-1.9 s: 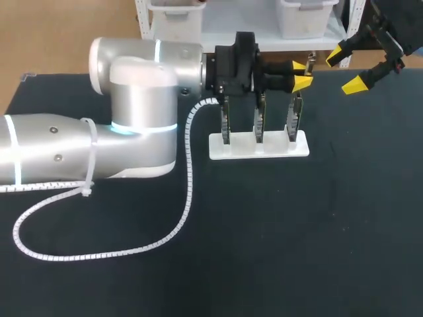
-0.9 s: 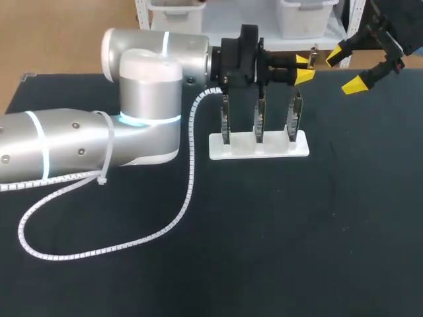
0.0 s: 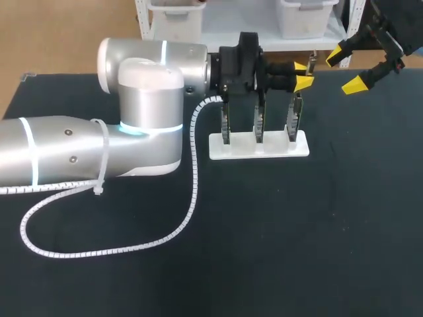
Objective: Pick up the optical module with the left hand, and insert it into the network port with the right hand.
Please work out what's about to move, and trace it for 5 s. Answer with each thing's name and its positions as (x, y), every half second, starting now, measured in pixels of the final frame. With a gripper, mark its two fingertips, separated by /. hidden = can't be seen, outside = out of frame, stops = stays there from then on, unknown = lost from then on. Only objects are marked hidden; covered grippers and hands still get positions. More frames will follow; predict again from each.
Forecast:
robot's right gripper: (343, 89)/(329, 64) (343, 89)/(329, 64) (343, 89)/(329, 64) (335, 75)/(320, 46) (311, 74)/(298, 42) (316, 66)/(306, 37) (317, 69)/(306, 41) (315, 71)/(302, 44) (315, 69)/(302, 43) (310, 59)/(307, 52) (310, 57)/(307, 53)

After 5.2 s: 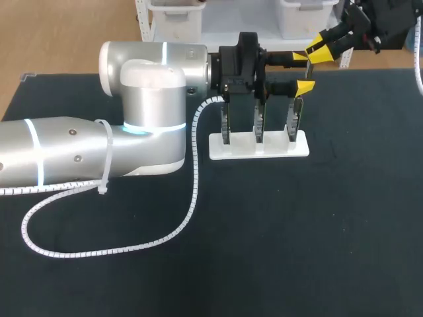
small metal optical module: (310, 64) (310, 65) (310, 65) (310, 65) (308, 75) (306, 82) (304, 83) (302, 84) stops
robot's left gripper: (308, 64)/(311, 83) (304, 61)/(310, 93) (288, 58)/(294, 87) (273, 61)/(280, 90) stops
robot's right gripper: (310, 58)/(307, 53) (309, 58)/(307, 53) (309, 58)/(307, 53) (309, 58)/(307, 53) (308, 67)/(306, 63) (301, 79)/(299, 76) stops

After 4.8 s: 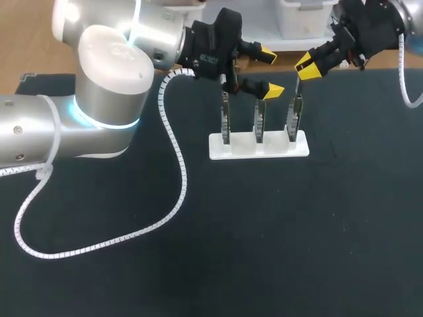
small metal optical module: (300, 82) (299, 83) (299, 86) (300, 89) (299, 94) (298, 97) (298, 98) (297, 98) (297, 100) (297, 103) (296, 106)
robot's right gripper: (299, 74)/(297, 70) (299, 76)/(297, 72) (299, 78)/(297, 74) (300, 80)/(298, 77) (298, 84)/(296, 80) (301, 90)/(293, 76) (304, 80)/(295, 64) (300, 72)/(299, 71) (299, 82)/(299, 82) (297, 88)/(297, 88) (296, 90)/(296, 90)

